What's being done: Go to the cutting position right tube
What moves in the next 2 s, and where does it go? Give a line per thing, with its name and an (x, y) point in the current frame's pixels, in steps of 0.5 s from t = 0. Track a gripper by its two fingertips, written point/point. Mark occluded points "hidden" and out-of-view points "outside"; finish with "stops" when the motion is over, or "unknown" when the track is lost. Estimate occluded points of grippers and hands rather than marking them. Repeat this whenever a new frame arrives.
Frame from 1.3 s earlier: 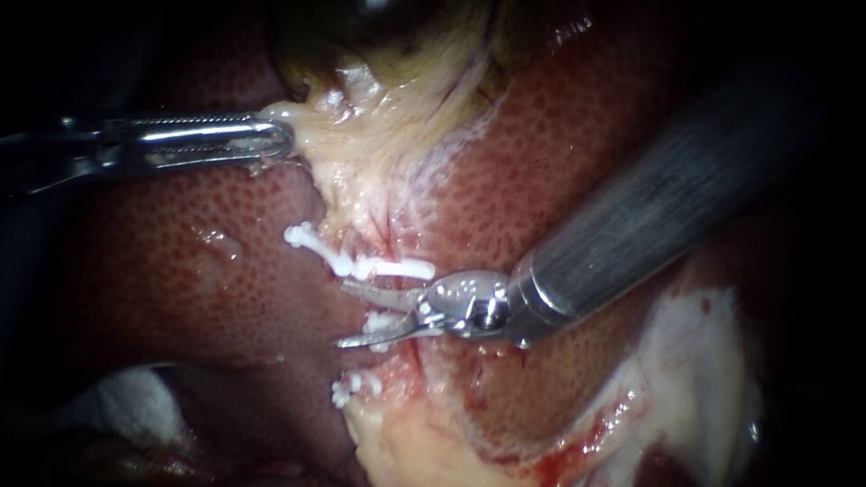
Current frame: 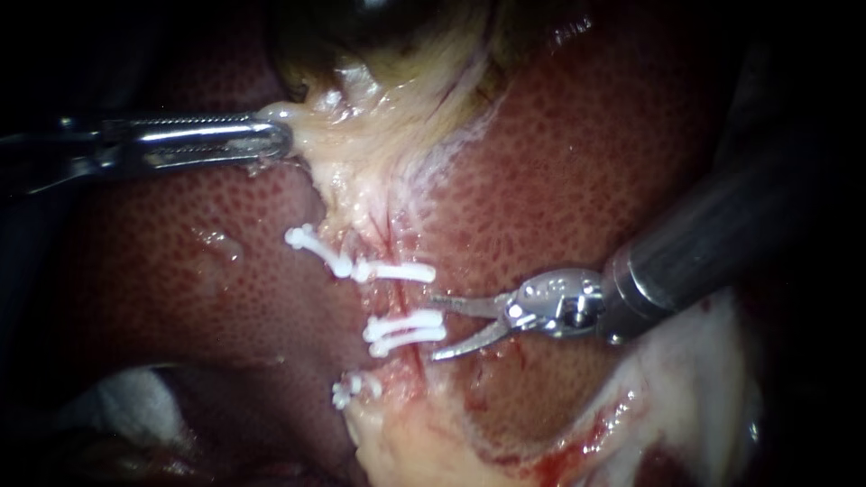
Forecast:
thin tube with white clips: (402, 300) (402, 300) (399, 304) (397, 305) (387, 310)
right gripper: (428, 302)/(430, 357) (405, 291)/(401, 346) (396, 307)/(387, 354) (382, 305)/(381, 353) (368, 311)/(364, 358)

